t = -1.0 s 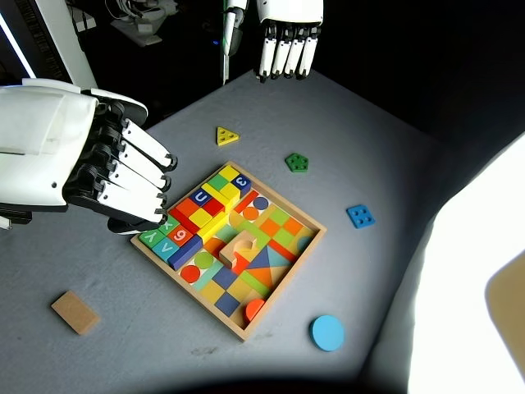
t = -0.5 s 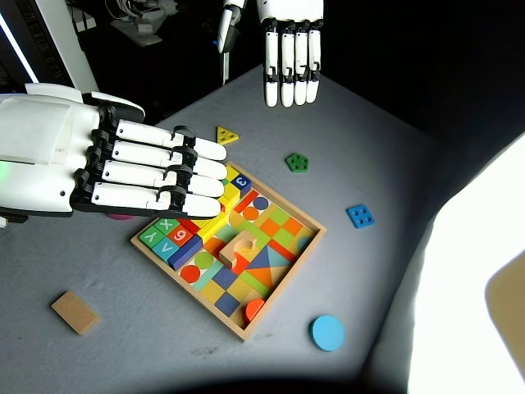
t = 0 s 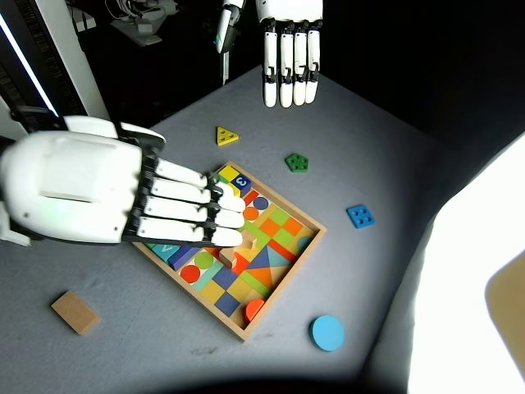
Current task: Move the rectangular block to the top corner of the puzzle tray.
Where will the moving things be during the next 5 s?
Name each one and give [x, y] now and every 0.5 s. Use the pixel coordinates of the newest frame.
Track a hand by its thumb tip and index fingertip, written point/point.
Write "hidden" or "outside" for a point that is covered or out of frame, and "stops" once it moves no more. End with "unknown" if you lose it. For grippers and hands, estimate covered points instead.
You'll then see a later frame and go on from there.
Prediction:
left robot hand: [162, 144]/[232, 192] [203, 180]/[276, 230] [209, 193]/[273, 239] [213, 198]/[273, 242] [215, 197]/[274, 241] [214, 199]/[273, 243] [212, 210]/[273, 259] [214, 231]/[276, 285] stops

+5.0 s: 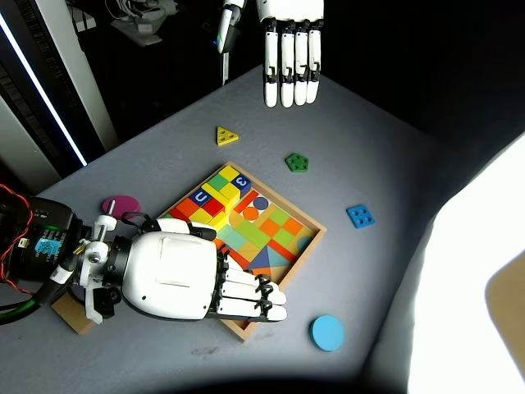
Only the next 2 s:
left robot hand: [214, 235]/[276, 288] [221, 246]/[285, 303] [223, 247]/[286, 302] [231, 250]/[304, 317] [180, 214]/[259, 293]

